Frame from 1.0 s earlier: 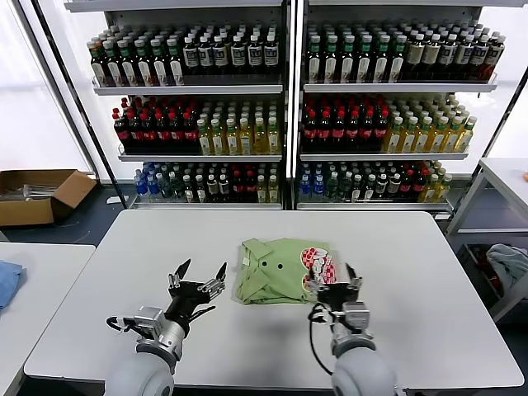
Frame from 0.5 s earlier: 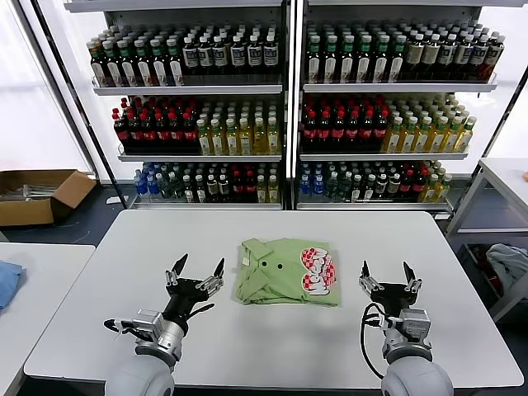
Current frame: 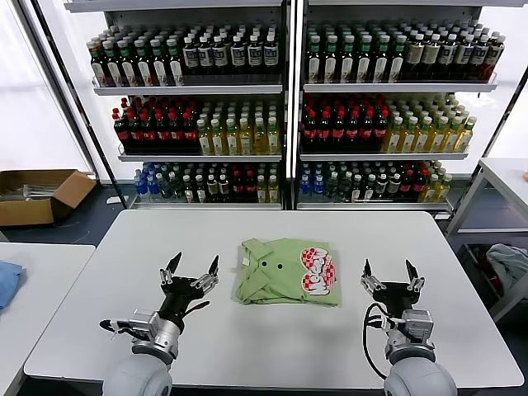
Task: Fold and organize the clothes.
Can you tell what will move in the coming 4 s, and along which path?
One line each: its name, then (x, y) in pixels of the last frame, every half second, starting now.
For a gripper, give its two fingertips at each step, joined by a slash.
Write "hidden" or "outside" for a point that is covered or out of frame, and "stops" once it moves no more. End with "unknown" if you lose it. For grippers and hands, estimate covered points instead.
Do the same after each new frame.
robot's left gripper: (181, 254)/(215, 257) (183, 256)/(217, 259) (170, 259)/(205, 260) (168, 260)/(202, 261) (168, 261)/(202, 262) (162, 256)/(196, 257) (168, 250)/(202, 251) (164, 246)/(199, 247) (163, 246)/(198, 247)
robot's right gripper: (411, 263)/(372, 261) (373, 250)/(338, 252) (315, 233)/(287, 238) (294, 242)/(267, 249) (291, 249)/(265, 255) (312, 229)/(283, 235) (375, 240)/(342, 241) (400, 245)/(364, 245) (408, 248)/(371, 248)

